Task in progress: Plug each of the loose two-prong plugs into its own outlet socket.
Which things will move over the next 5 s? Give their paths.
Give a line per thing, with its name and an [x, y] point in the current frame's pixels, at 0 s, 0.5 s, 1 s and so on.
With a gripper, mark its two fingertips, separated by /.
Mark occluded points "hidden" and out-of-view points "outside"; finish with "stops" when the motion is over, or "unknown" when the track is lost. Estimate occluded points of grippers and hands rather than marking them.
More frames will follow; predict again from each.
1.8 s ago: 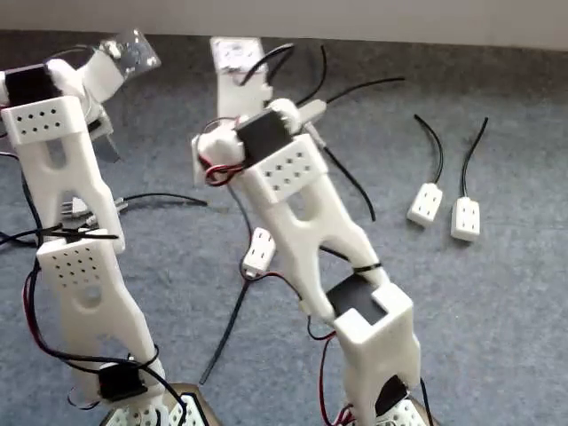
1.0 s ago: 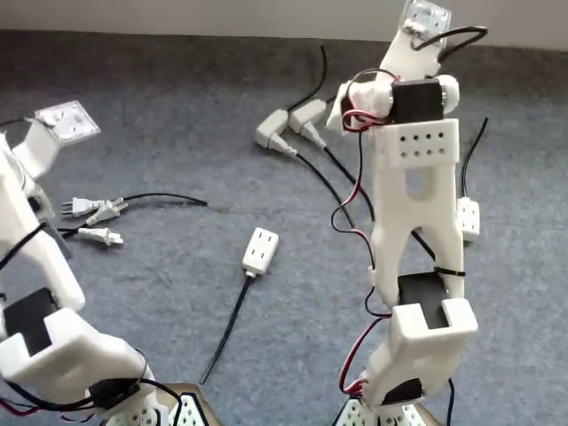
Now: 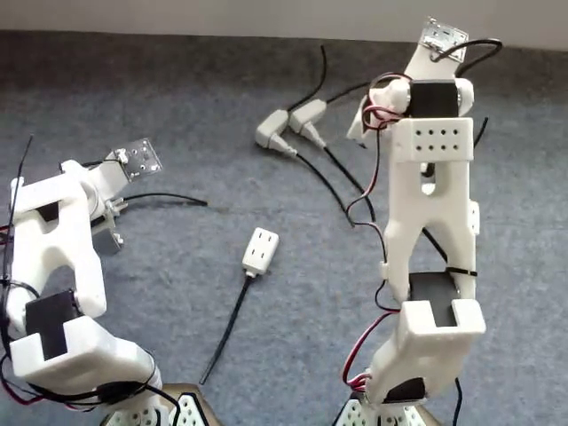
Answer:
left gripper: [110, 255]/[91, 224] [102, 252]/[89, 225] [100, 250]/[90, 227] [111, 251]/[101, 229] [125, 252]/[114, 231] [131, 260]/[117, 238] [126, 277]/[105, 252] [122, 295]/[93, 265] [120, 303]/[93, 276] [122, 306]/[99, 284] [108, 285]/[98, 274]
right gripper: [364, 147]/[426, 176] [367, 147]/[429, 176] [367, 147]/[429, 176] [367, 153]/[428, 180] [367, 159]/[427, 186] [367, 165]/[427, 190] [367, 170]/[426, 191] [366, 174]/[426, 192] stops

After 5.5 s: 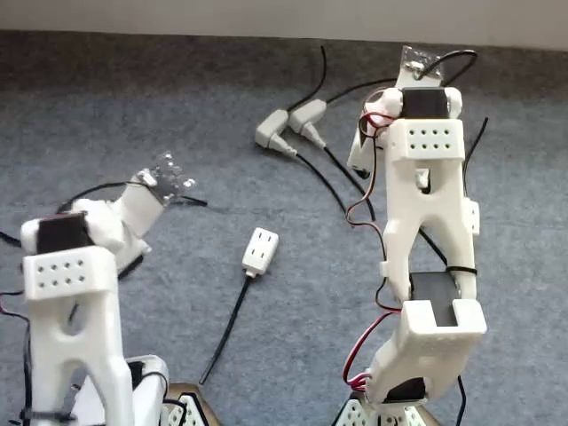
white two-prong plug with black cord: hidden hidden [231, 203] [254, 208] [279, 217] [285, 222] [284, 223] [284, 224] [296, 220] [296, 220] [295, 214]
left gripper: [111, 266]/[100, 257] [197, 231]/[185, 227] [235, 206]/[217, 207] [272, 200]/[248, 202] [299, 208]/[274, 206] [304, 213]/[281, 209] [302, 214]/[280, 210] [300, 215]/[279, 211] [310, 216]/[292, 212] [312, 215]/[294, 210] [307, 212]/[289, 205]
right gripper: [365, 178]/[425, 192] [365, 190]/[426, 196] [366, 195]/[426, 197] [370, 177]/[426, 177] [340, 159]/[373, 158] [305, 171]/[323, 167] [284, 194]/[298, 190] [263, 218]/[273, 212] [291, 202]/[302, 198] [314, 186]/[324, 183] [335, 174]/[344, 171]

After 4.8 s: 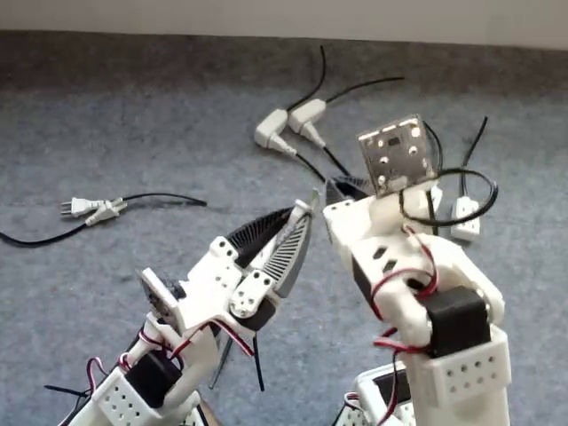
white two-prong plug with black cord: [296, 218] [293, 210] [291, 209] [286, 205] [274, 201] [249, 232] [220, 213] hidden hidden hidden hidden
left gripper: [311, 214]/[292, 208] [304, 210]/[287, 203] [302, 210]/[286, 203] [295, 207]/[278, 201] [278, 204]/[264, 201] [256, 230]/[240, 229] [225, 216]/[208, 217] [215, 206]/[201, 204] [243, 201]/[231, 202] [245, 211]/[235, 218] [248, 222]/[240, 232]
right gripper: [328, 181]/[337, 178] [334, 167]/[343, 165] [311, 169]/[320, 167] [341, 177]/[350, 175] [367, 168]/[376, 168] [410, 226]/[420, 226] [398, 266]/[407, 266] [393, 288]/[403, 288] stops

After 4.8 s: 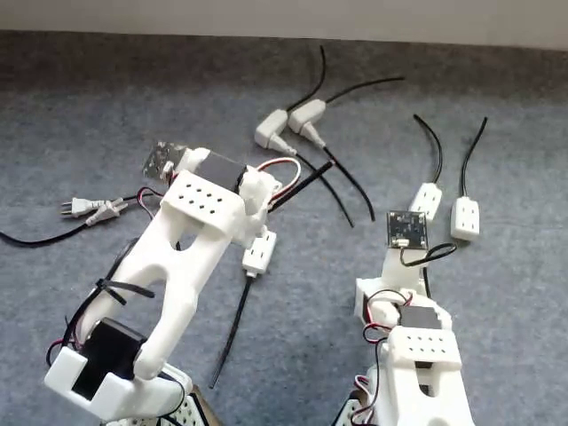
white outlet socket with black cord: [259, 252] [260, 252] [261, 252] [249, 257] [230, 266] [220, 271] [205, 281] [198, 291] [195, 294] stops
left gripper: [247, 217]/[238, 227] [251, 227]/[242, 237] [256, 237]/[247, 247] [247, 245]/[237, 256] [230, 253]/[220, 264] [221, 259]/[209, 268] [209, 271]/[194, 273] [203, 289]/[184, 278] [202, 284]/[175, 261] [196, 262]/[159, 247] [192, 257]/[155, 266]

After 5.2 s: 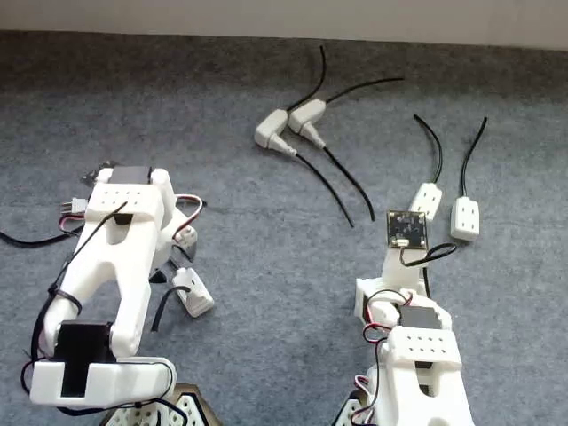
white two-prong plug with black cord: [187, 288] [187, 288] hidden [192, 225] hidden hidden hidden [232, 129] hidden hidden hidden
white outlet socket with black cord: [193, 293] [194, 293] [195, 278] [204, 202] [243, 96] [269, 75] [253, 104] [230, 107] [224, 107] [218, 108] [213, 108]
left gripper: [192, 260]/[157, 280] [207, 288]/[176, 307] [201, 275]/[183, 289] [209, 203]/[192, 210] [251, 106]/[233, 107] [276, 86]/[258, 82] [260, 111]/[241, 106] [237, 124]/[212, 118] [236, 144]/[205, 137] [236, 164]/[199, 157] [235, 180]/[194, 174]
right gripper: [393, 289]/[403, 289] [393, 289]/[403, 289] [393, 289]/[403, 289] [393, 289]/[403, 289] [393, 289]/[403, 289] [393, 289]/[403, 289] [393, 289]/[403, 289] [397, 286]/[408, 286] [419, 267]/[436, 269] [441, 248]/[464, 253] [457, 231]/[485, 237]

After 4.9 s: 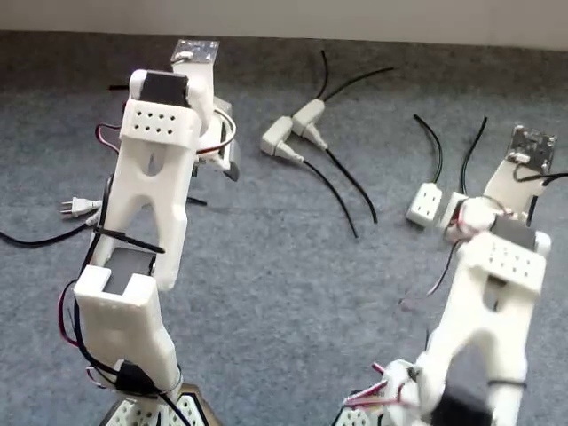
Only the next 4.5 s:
white outlet socket with black cord: hidden hidden [466, 211] [468, 211] hidden hidden hidden hidden hidden [257, 258]
left gripper: [235, 180]/[193, 173] [236, 182]/[195, 176] [237, 183]/[196, 178] [231, 180]/[190, 176] [212, 171]/[172, 169] [193, 172]/[153, 173] [176, 170]/[135, 175] [176, 170]/[135, 175] [161, 172]/[121, 172] [153, 172]/[113, 170]
right gripper: [458, 233]/[486, 240] [452, 224]/[482, 229] [451, 217]/[480, 221] [459, 201]/[486, 209] [468, 170]/[495, 184] [351, 187]/[378, 201] [245, 255]/[269, 264] [245, 261]/[271, 269] [276, 199]/[311, 202] [295, 162]/[335, 162]

